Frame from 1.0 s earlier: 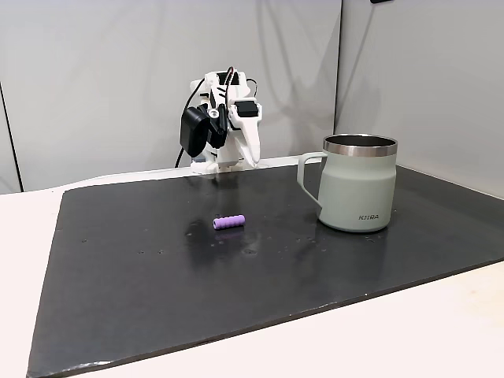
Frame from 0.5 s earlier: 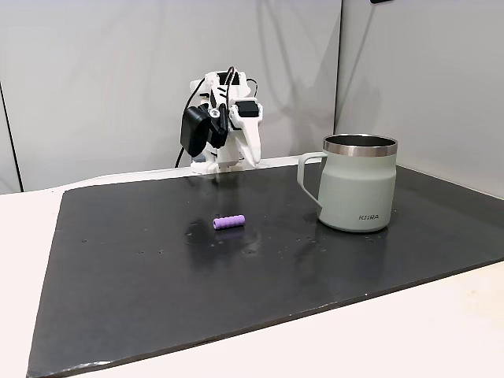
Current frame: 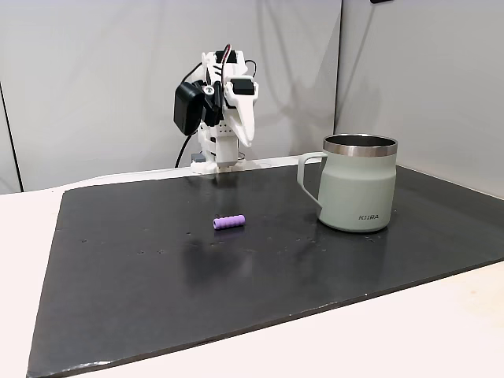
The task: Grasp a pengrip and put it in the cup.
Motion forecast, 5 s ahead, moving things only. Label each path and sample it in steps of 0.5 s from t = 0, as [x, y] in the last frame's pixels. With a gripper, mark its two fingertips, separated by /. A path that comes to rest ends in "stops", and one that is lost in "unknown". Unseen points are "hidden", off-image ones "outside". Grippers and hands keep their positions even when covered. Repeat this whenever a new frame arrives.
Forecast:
purple pen grip: [229, 222] [229, 222] [229, 222] [229, 222] [229, 222] [229, 222] [229, 221] [231, 209] [255, 156] [296, 98] [327, 117]
white robot gripper: [250, 141]/[248, 146] [226, 127]/[224, 131] [220, 165]/[218, 165] [221, 188]/[219, 181] [221, 208]/[220, 197] [225, 223]/[222, 210] [225, 228]/[223, 216] [227, 215]/[226, 208] [252, 160]/[249, 156] [296, 98]/[290, 98] [332, 108]/[320, 112]

